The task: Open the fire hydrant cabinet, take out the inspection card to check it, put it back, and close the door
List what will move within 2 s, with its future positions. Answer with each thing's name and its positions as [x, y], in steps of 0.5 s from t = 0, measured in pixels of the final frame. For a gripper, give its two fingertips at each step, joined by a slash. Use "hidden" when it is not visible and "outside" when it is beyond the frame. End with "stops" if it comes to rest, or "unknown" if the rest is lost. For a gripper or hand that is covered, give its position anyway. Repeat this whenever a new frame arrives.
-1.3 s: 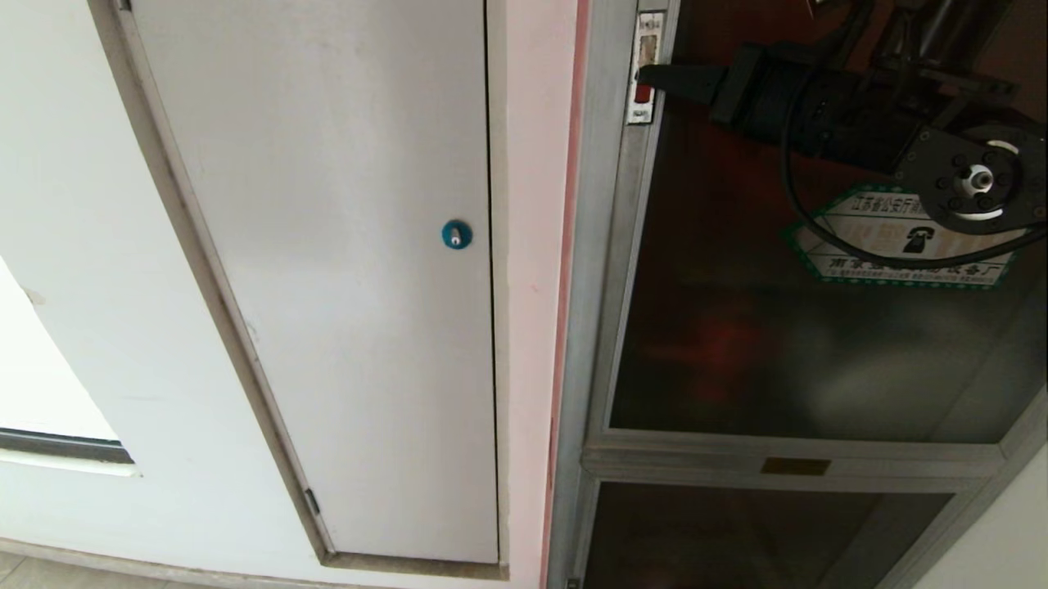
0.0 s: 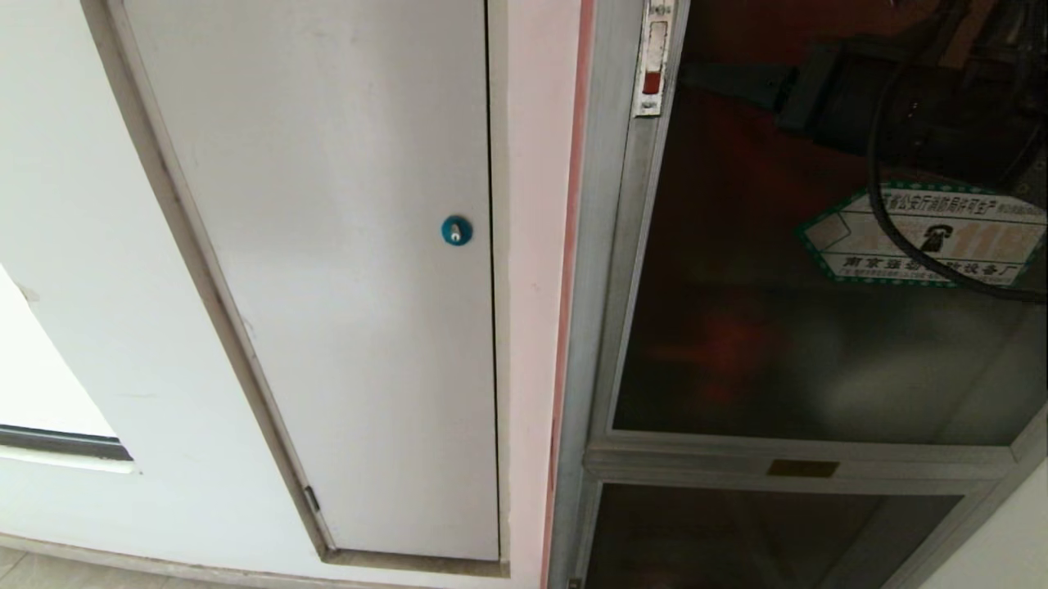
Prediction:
black robot gripper: [680, 72]/[681, 79] [888, 30]/[886, 39] outside outside outside

